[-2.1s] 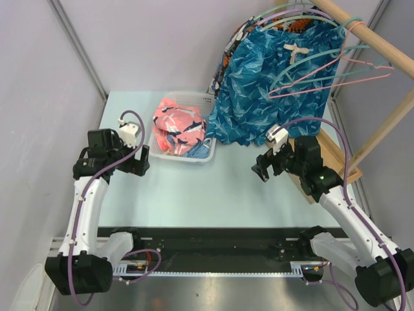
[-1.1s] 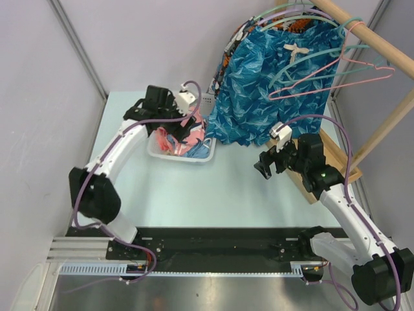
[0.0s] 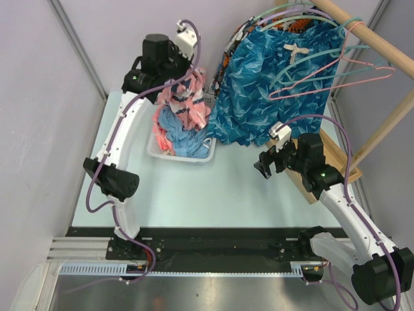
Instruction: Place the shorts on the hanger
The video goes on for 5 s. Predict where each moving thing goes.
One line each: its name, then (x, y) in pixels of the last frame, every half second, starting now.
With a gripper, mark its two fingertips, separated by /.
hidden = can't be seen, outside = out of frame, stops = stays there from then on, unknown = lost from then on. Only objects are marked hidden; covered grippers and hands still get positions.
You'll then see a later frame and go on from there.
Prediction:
pink shark-print shorts: (186, 98) (182, 78) (168, 59) (176, 132) (199, 181) (200, 180) (198, 179) (197, 179) (201, 176) (205, 170) (208, 165)
robot's left gripper: (189, 67)/(189, 67) (174, 33)/(174, 33) outside (178, 74)/(178, 74) (226, 152)/(226, 153) (234, 142)/(237, 145) (211, 139)/(216, 146) (168, 149)/(176, 158) (180, 171)/(187, 192) (204, 180)/(209, 202) (210, 163)/(222, 183)
robot's right gripper: (255, 164)/(271, 150) (251, 167)/(267, 151) (236, 159)/(250, 138) (220, 163)/(230, 134) (228, 194)/(226, 166) (230, 203)/(216, 184) (218, 190)/(213, 186) (210, 153)/(210, 153) (217, 113)/(217, 113) stops

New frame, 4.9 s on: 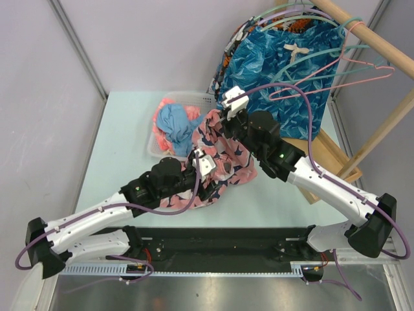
pink shark-print shorts: (208, 165) (209, 164) (207, 159) (201, 150) (216, 168) (213, 187) (210, 189) stops
robot's left gripper: (210, 164)/(222, 184) (209, 158)/(224, 174) (213, 160)/(214, 160) (164, 120)/(164, 120) (150, 129)/(150, 129) (151, 160)/(151, 160) (153, 154)/(153, 154) (148, 151)/(160, 154) (156, 128)/(172, 144) (179, 118)/(192, 137) (178, 116)/(193, 135)
robot's right gripper: (218, 112)/(218, 112) (219, 112)/(219, 112) (226, 109)/(226, 109) (245, 102)/(245, 102) (252, 130)/(252, 130) (232, 146)/(232, 146) (226, 140)/(229, 137) (227, 147)/(236, 133) (239, 141)/(253, 118) (327, 87)/(342, 93) (319, 69)/(328, 76)

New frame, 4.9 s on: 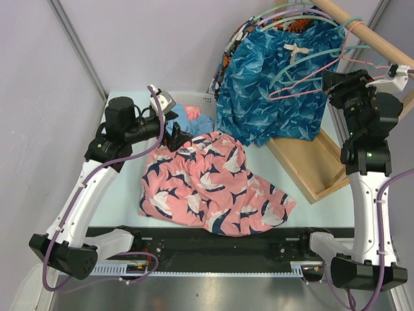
pink wire hanger: (336, 71) (336, 71) (336, 71) (332, 70) (335, 72) (341, 78) (342, 76) (338, 64) (325, 70) (306, 89) (296, 96)
robot's left gripper: (179, 116)/(193, 135) (177, 115)/(192, 133) (175, 115)/(191, 133) (174, 114)/(190, 132) (174, 113)/(190, 132) (175, 111)/(190, 131) (175, 111)/(191, 130) (176, 111)/(191, 130) (178, 109)/(193, 129) (211, 131)/(220, 155) (255, 128)/(262, 142)
robot's right gripper: (326, 71)/(335, 79) (314, 68)/(321, 75) (314, 66)/(319, 73) (312, 66)/(314, 68) (313, 69)/(313, 69) (316, 72)/(317, 72) (318, 71)/(318, 71) (316, 62)/(316, 62) (301, 73)/(301, 73) (278, 102)/(278, 102) (271, 110)/(271, 110)

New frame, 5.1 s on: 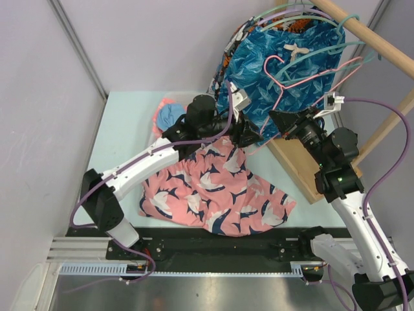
pink wire hanger: (294, 97) (280, 115) (238, 149) (234, 150) (233, 150) (232, 149) (235, 154) (237, 154) (234, 143) (228, 130) (219, 132)
robot's left gripper: (259, 129)/(264, 138) (243, 143)/(243, 143) (202, 164)/(202, 164) (196, 166)/(196, 166) (195, 165)/(195, 165) (194, 162)/(194, 162) (193, 165)/(193, 165) (196, 167)/(196, 167) (160, 136)/(170, 149) (154, 141)/(162, 146) (157, 145)/(159, 146)
robot's right gripper: (270, 111)/(270, 111) (255, 124)/(265, 119) (247, 148)/(255, 129) (229, 154)/(234, 135) (228, 144)/(229, 143) (238, 151)/(245, 125) (236, 152)/(241, 126) (229, 144)/(229, 144) (232, 129)/(232, 129) (220, 125)/(220, 125) (209, 128)/(209, 128)

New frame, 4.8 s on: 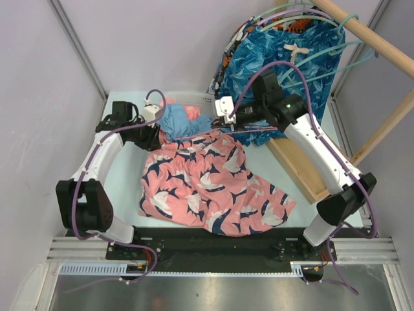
pink wire hanger: (221, 130) (217, 136) (211, 137) (206, 141) (204, 142) (202, 144) (201, 144) (199, 146) (196, 161) (195, 166) (195, 165)
robot's left gripper: (155, 143)/(161, 147) (165, 145)/(165, 145) (168, 143)/(168, 143) (151, 138)/(163, 152) (158, 159)/(163, 172) (174, 159)/(175, 163) (165, 153)/(170, 169) (173, 158)/(174, 160) (171, 168)/(171, 168) stops
robot's right gripper: (211, 126)/(211, 126) (203, 133)/(203, 133) (198, 133)/(198, 133) (187, 132)/(187, 132) (186, 135)/(186, 135) (183, 140)/(183, 140) (182, 140)/(182, 140) (179, 142)/(179, 142) (201, 129)/(205, 111) (215, 144)/(220, 134) (217, 152)/(221, 146)

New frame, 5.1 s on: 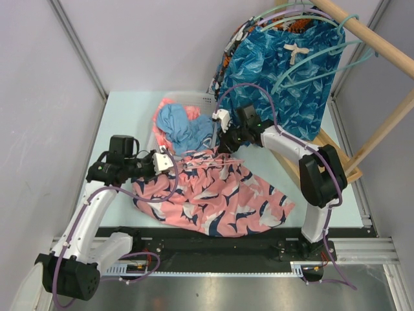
pink shark-print shorts: (210, 194) (208, 190) (208, 192) (208, 192) (209, 193) (210, 194) (210, 193) (212, 188) (213, 180) (219, 178) (221, 177)
pink wire hanger: (195, 165) (186, 150) (195, 153) (198, 153) (198, 154) (200, 155) (202, 154) (201, 142) (203, 127) (212, 123) (217, 122)
robot's left gripper: (169, 170)/(169, 170) (158, 163)/(158, 163) (166, 164)/(166, 164) (173, 166)/(173, 166) (173, 165)/(173, 165) (166, 164)/(168, 170) (165, 161)/(167, 168) (168, 162)/(168, 162) (174, 152)/(174, 152) (179, 148)/(179, 148) (187, 147)/(187, 147)
robot's right gripper: (220, 151)/(221, 149) (234, 143)/(234, 143) (226, 154)/(230, 146) (209, 156)/(212, 141) (198, 158)/(197, 151) (208, 151)/(208, 151) (207, 152)/(207, 152) (208, 147)/(208, 135) (212, 145)/(216, 123) (190, 147)/(190, 130) (191, 139)/(191, 126)

